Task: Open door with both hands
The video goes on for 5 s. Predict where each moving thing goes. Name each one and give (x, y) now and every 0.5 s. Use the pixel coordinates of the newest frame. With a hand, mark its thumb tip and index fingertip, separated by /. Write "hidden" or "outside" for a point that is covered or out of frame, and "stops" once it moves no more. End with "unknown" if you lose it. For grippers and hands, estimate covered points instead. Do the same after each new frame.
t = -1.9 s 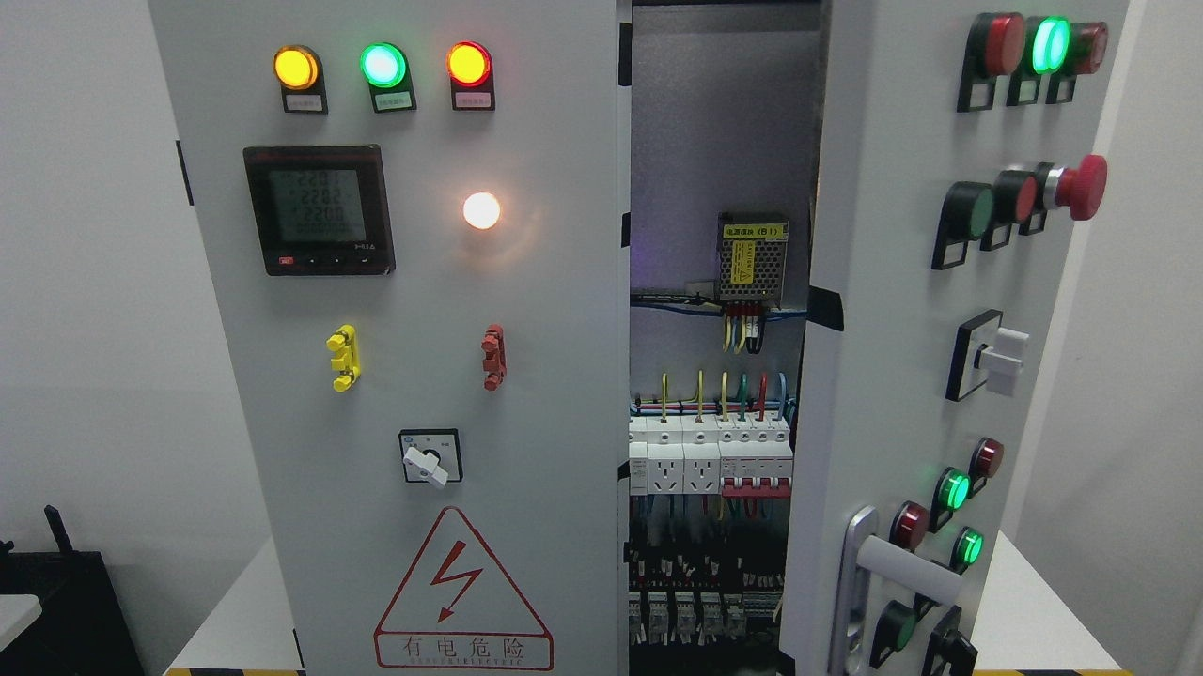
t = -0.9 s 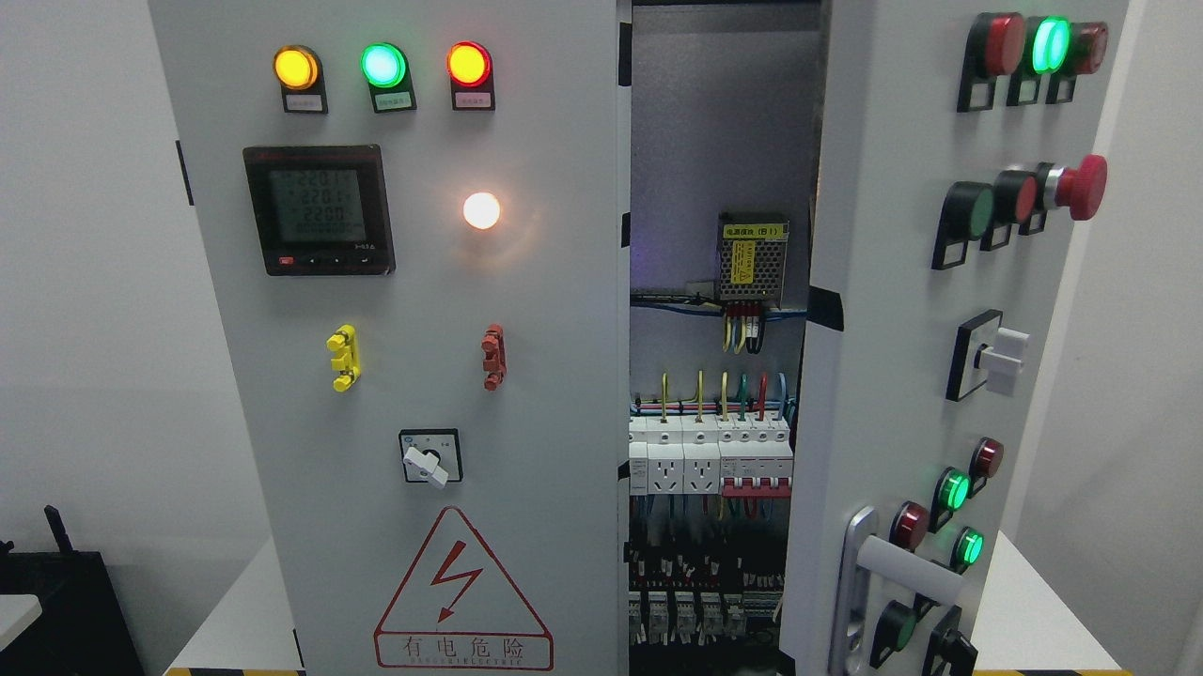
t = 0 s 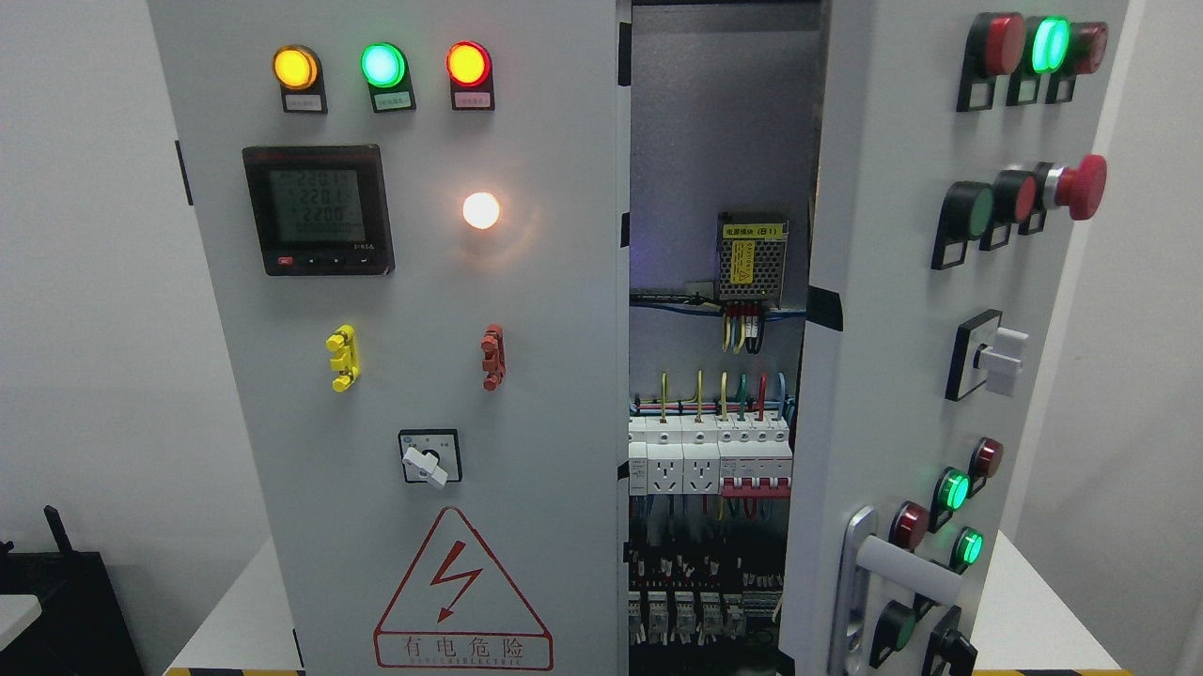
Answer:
left robot hand: outside outside outside outside outside (14, 601)/(222, 576) (3, 508)/(256, 523) (4, 397)/(279, 439) (73, 291)/(365, 346) (316, 312)/(493, 373) (450, 304)/(597, 377)

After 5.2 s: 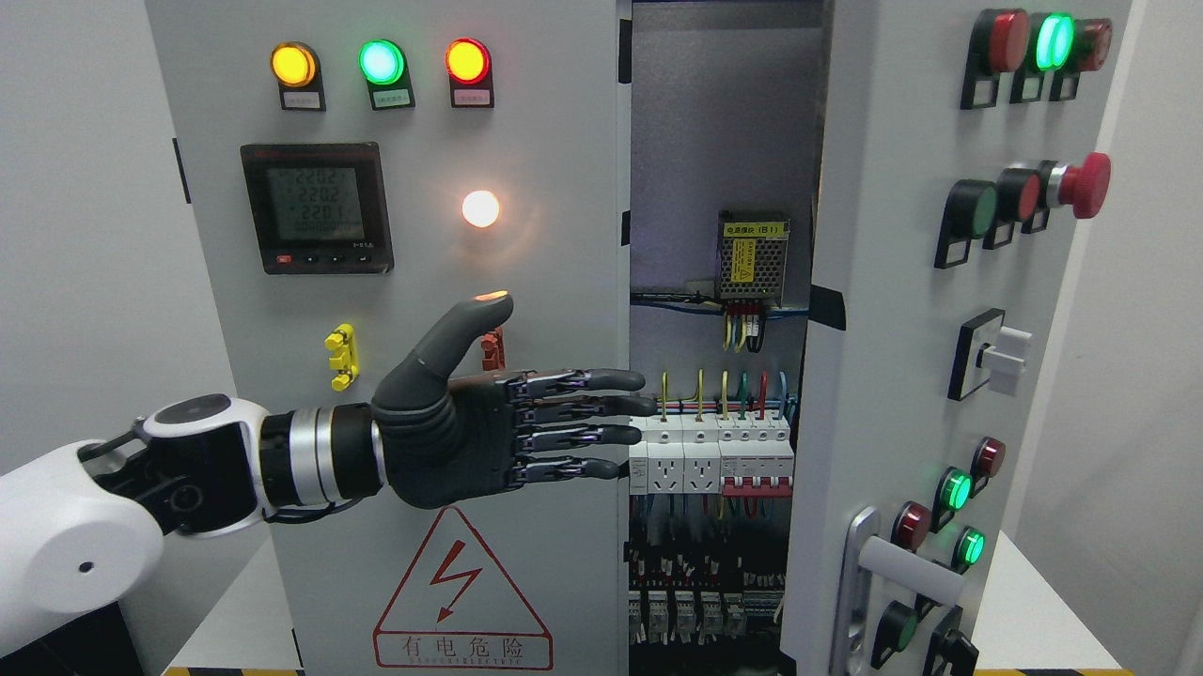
grey cabinet door with handle and push buttons: (947, 327) (947, 327) (947, 327) (988, 329) (1026, 332) (1053, 341) (1080, 350) (1103, 358) (1109, 364) (1115, 370) (1117, 372)
left robot hand: (506, 300)/(641, 379) (633, 280)/(767, 364) (725, 269)/(827, 361) (796, 269)/(900, 367) (869, 269)/(974, 373) (950, 274)/(1054, 382) (1032, 279)/(1134, 391) (1106, 289)/(1199, 404) (1149, 318)/(1200, 433) (1192, 347)/(1201, 463) (1140, 374)/(1179, 487)

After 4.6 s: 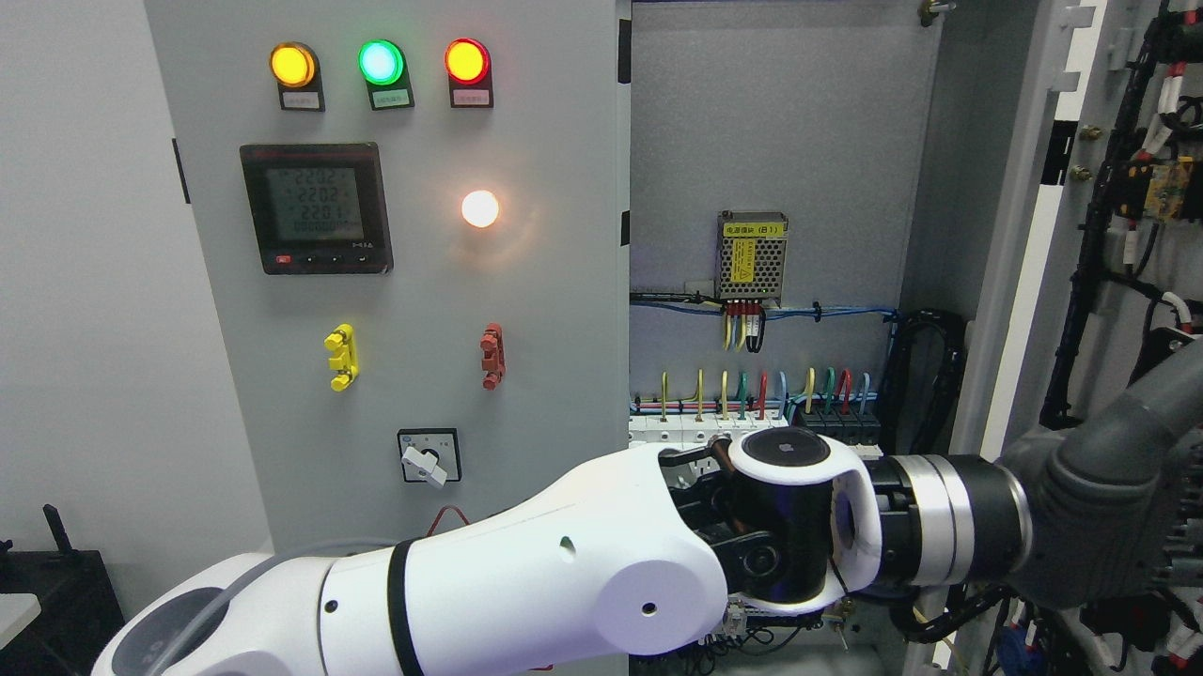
left robot hand: (1201, 353)/(1201, 469) (1123, 380)/(1173, 491) (1045, 408)/(1145, 513) outside outside outside outside outside outside outside outside

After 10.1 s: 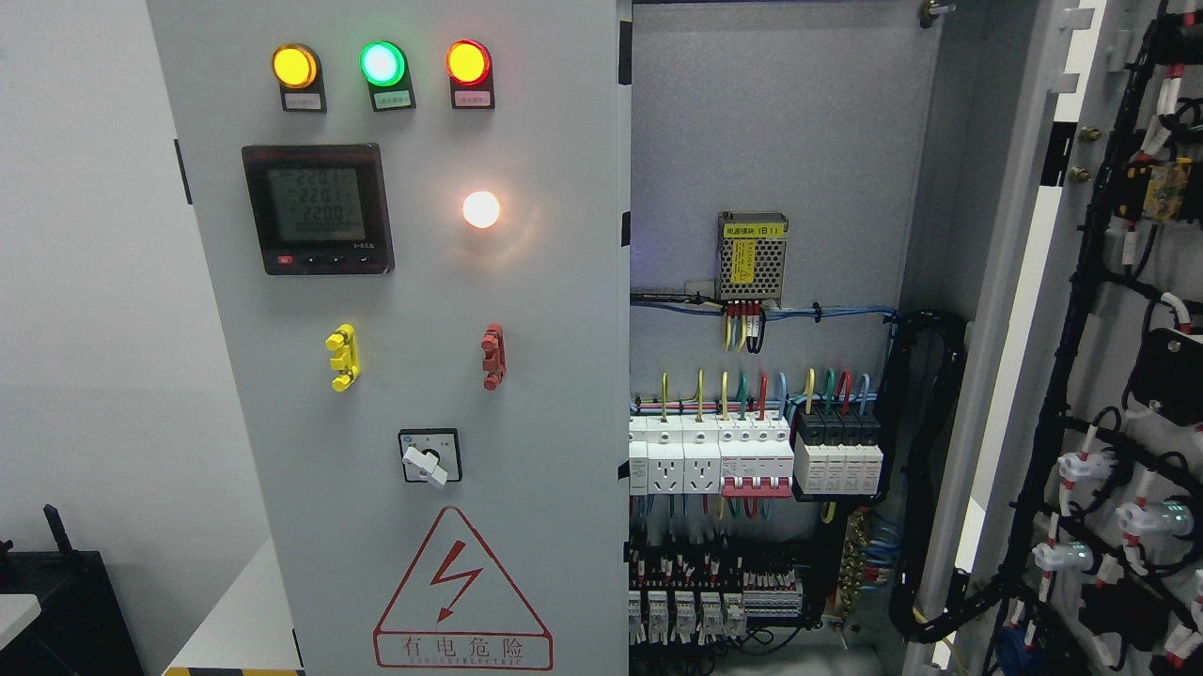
right robot hand: outside (759, 674)/(712, 640) (759, 660)/(708, 609) (748, 639)/(696, 593) (740, 600)/(685, 566) (736, 563)/(682, 539) (726, 551)/(673, 530) (715, 545)/(661, 527) (704, 538)/(649, 523) (700, 533)/(643, 520) (699, 528)/(639, 516)

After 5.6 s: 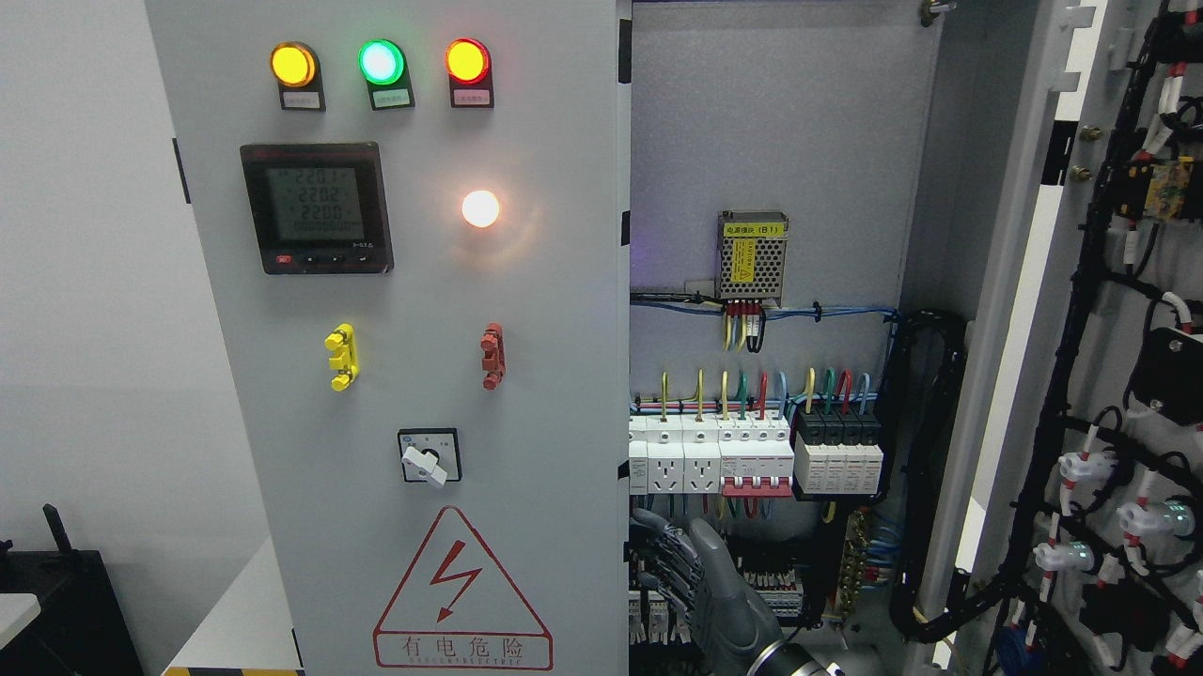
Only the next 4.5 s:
right robot hand: (697, 522)/(633, 513) (694, 515)/(628, 508) (690, 509)/(622, 503) (691, 501)/(617, 499) (690, 499)/(617, 499) (688, 499)/(617, 499) (688, 499)/(616, 499) (686, 499)/(615, 499) (680, 502)/(612, 504) (677, 503)/(611, 507)

